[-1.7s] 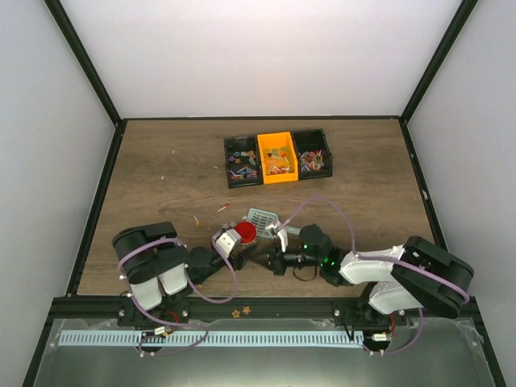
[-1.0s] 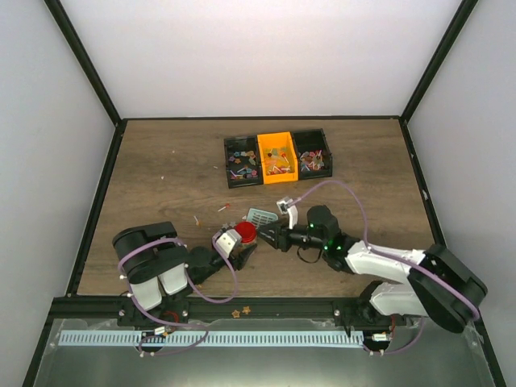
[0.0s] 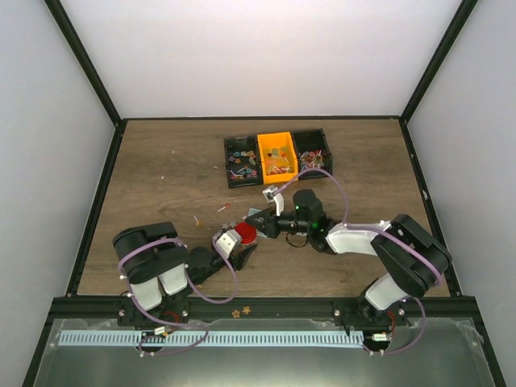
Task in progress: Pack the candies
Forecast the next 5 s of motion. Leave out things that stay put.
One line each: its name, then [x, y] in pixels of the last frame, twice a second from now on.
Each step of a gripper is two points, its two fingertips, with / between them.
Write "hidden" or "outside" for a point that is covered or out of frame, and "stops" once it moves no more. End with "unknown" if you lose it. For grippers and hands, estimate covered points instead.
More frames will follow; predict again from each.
robot's right gripper: [246, 222]/[246, 221] [249, 223]/[249, 223] [254, 227]/[254, 227] [254, 265]/[254, 265] [264, 240]/[267, 237] [248, 216]/[251, 213] [245, 220]/[246, 218] [247, 221]/[247, 220] [252, 223]/[252, 223] [256, 235]/[256, 235] [260, 255]/[260, 255]

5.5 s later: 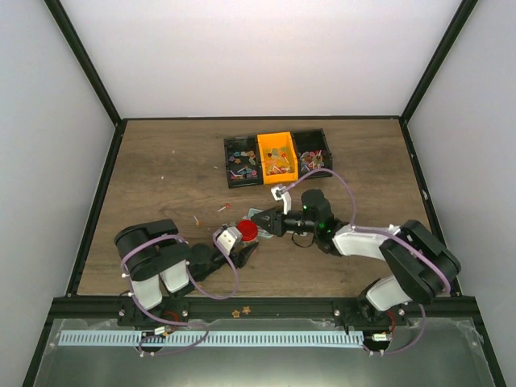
robot's right gripper: [252, 219]/[255, 216] [246, 220]/[248, 218] [250, 221]/[250, 220] [253, 223]/[253, 223] [252, 259]/[252, 259] [262, 237]/[265, 234] [246, 217]/[248, 215] [248, 219]/[248, 219] [249, 221]/[249, 220] [251, 223]/[251, 222] [253, 227]/[253, 226]

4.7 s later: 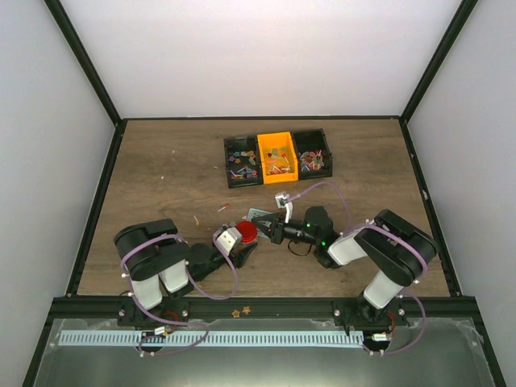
robot's right gripper: [251, 223]/[251, 223] [247, 250]/[247, 250] [252, 264]/[252, 264] [251, 222]/[253, 220] [247, 220]/[250, 218] [243, 215]/[243, 215] [249, 218]/[249, 218] [251, 223]/[252, 223] [253, 269]/[254, 269] [250, 226]/[253, 222] [246, 220]/[249, 217]

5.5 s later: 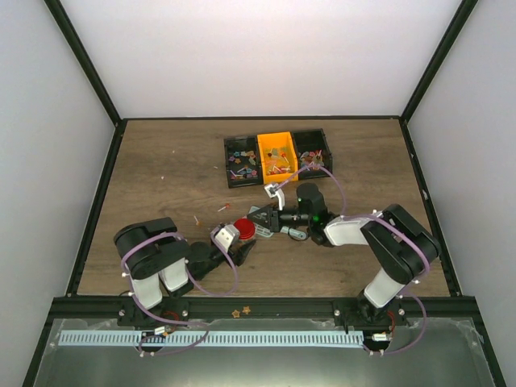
robot's right gripper: [248, 218]/[248, 218] [252, 222]/[252, 222] [252, 225]/[252, 225] [253, 254]/[253, 254] [247, 219]/[250, 216] [248, 219]/[249, 218] [248, 220]/[248, 220] [251, 224]/[251, 223] [251, 263]/[251, 263] [258, 240]/[261, 237] [270, 229]/[277, 225]

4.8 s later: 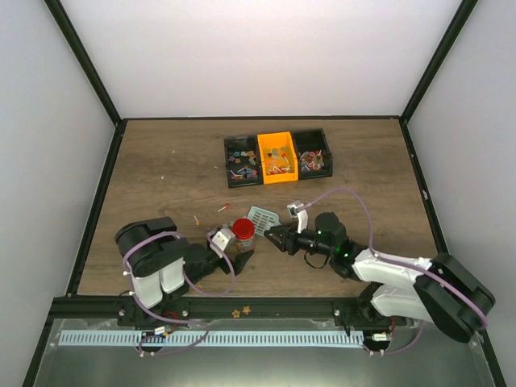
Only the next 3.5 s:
red jar lid: [243, 228] [248, 232] [252, 235] stops
clear candy jar: [244, 236] [248, 240] [252, 242] stops
robot's left gripper: [235, 233]/[253, 250] [242, 234]/[258, 255] [245, 230]/[259, 252] [209, 207]/[229, 224] [199, 206]/[227, 212] [183, 190]/[211, 191] [173, 193]/[200, 194] [171, 194]/[198, 194]
robot's right gripper: [265, 233]/[271, 229] [274, 226]/[284, 222] [279, 223]/[289, 219] [281, 221]/[292, 217] [318, 180]/[350, 183] [334, 182]/[364, 184] [342, 176]/[373, 179] [341, 176]/[372, 177]

